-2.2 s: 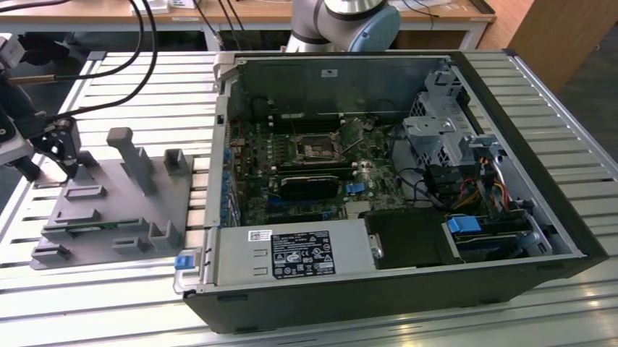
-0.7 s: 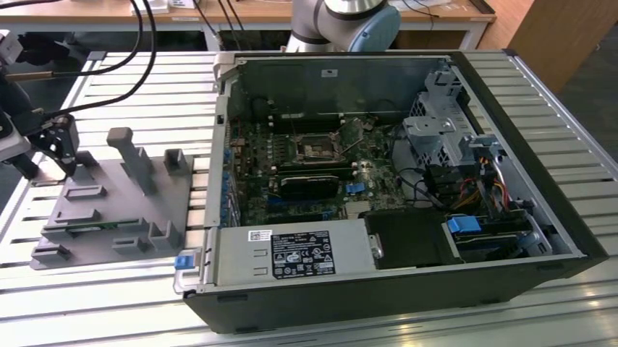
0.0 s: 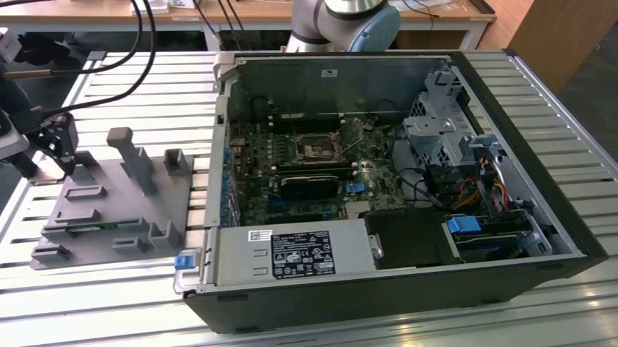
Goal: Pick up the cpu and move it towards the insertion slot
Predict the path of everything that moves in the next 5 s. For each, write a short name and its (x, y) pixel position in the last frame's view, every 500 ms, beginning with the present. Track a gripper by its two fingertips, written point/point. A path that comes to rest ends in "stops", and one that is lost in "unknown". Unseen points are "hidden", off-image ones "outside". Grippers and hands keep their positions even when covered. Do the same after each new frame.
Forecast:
silver square CPU: (47, 171) (47, 170) (46, 169) (45, 169) (45, 168) (44, 167) (43, 166) (42, 165) (40, 163) stops
gripper: (67, 170)/(34, 172) (67, 169)/(33, 172) (66, 169)/(33, 171) (66, 168)/(32, 171) (66, 168)/(32, 170) (65, 167)/(31, 169) (64, 165)/(29, 168) (62, 163)/(27, 166) (61, 162)/(26, 164) stops

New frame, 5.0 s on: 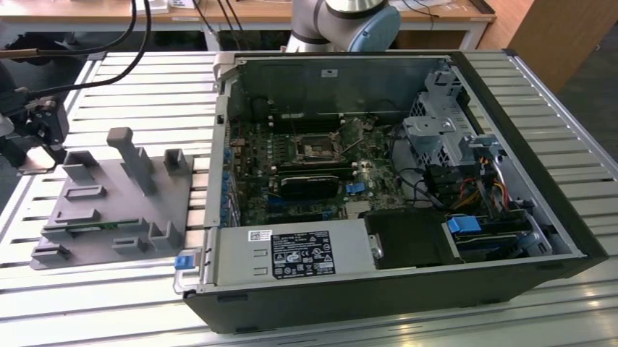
silver square CPU: (37, 160) (36, 159) (35, 157) (33, 156) (31, 154) (29, 152) (27, 150) (24, 148) (22, 145) (19, 143) (17, 140)
gripper: (58, 158)/(23, 161) (57, 157)/(21, 160) (56, 156)/(20, 158) (54, 154)/(18, 157) (53, 153)/(17, 155) (51, 150)/(15, 153) (49, 148)/(12, 150) (47, 146)/(10, 148) (45, 143)/(8, 145) (43, 141)/(6, 143) (41, 138)/(3, 140)

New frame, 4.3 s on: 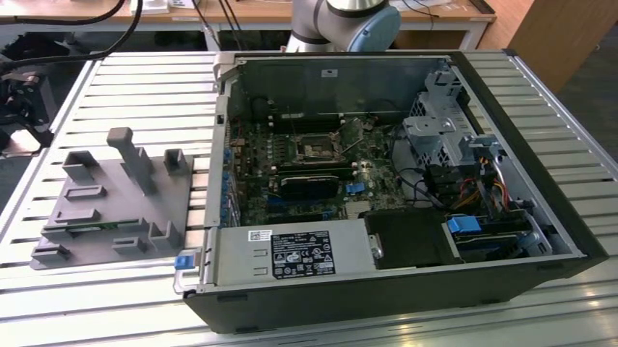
silver square CPU: (20, 144) (18, 141) (15, 139) (13, 136) (11, 134) (9, 130) (6, 127) (4, 124) (3, 120) (2, 117) (1, 113)
gripper: (44, 142)/(6, 144) (42, 139)/(4, 141) (40, 137)/(2, 139) (37, 134)/outside (35, 131)/outside (33, 129)/outside (31, 126)/outside (28, 123)/outside (25, 120)/outside (21, 115)/outside (18, 111)/outside

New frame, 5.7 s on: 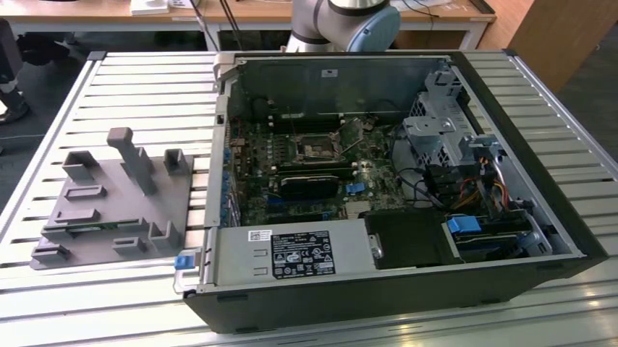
silver square CPU: (0, 108) (0, 106) (0, 104) (0, 102) (1, 99) (1, 97) (1, 95) (0, 93) (5, 93) (9, 93) (14, 93)
gripper: (12, 105)/outside (8, 100)/outside (9, 99)/outside (14, 99)/outside (19, 99)/outside (19, 97)/outside (16, 93)/outside (17, 91)/outside (24, 91)/outside (32, 90)/outside (38, 90)/outside

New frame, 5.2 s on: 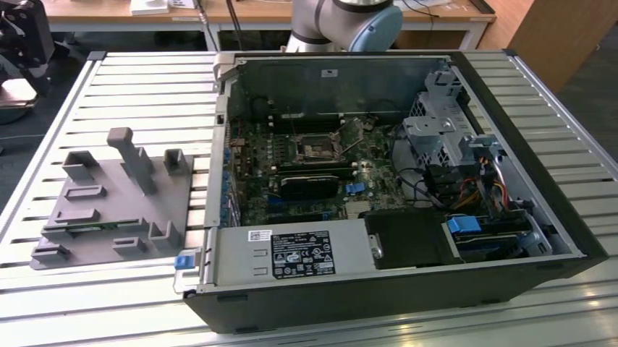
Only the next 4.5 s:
silver square CPU: (15, 93) (21, 93) (26, 93) (32, 92) (37, 92) (43, 92) (48, 92) (53, 92) (57, 91) (61, 91)
gripper: (40, 90)/outside (46, 90)/(2, 92) (50, 90)/(7, 92) (56, 90)/(13, 92) (62, 90)/(18, 91) (67, 90)/(24, 91) (72, 89)/(29, 91) (76, 89)/(33, 91) (81, 89)/(38, 91) (85, 89)/(42, 91)

